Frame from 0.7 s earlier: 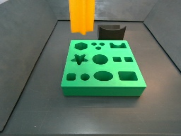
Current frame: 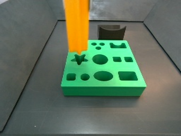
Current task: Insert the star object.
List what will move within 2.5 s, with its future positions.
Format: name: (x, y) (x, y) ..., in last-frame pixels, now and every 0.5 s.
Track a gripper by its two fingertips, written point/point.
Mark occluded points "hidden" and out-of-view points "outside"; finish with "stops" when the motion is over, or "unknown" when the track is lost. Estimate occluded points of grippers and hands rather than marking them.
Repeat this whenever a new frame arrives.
orange star-shaped peg: (77, 23) (78, 29) (78, 35) (78, 41) (78, 46) (78, 51)
robot gripper: (66, 9)/(90, 11) (67, 16)/(90, 19) (68, 24)/(90, 27) (69, 31)/(90, 34) (69, 38)/(89, 41) (70, 44)/(89, 47)

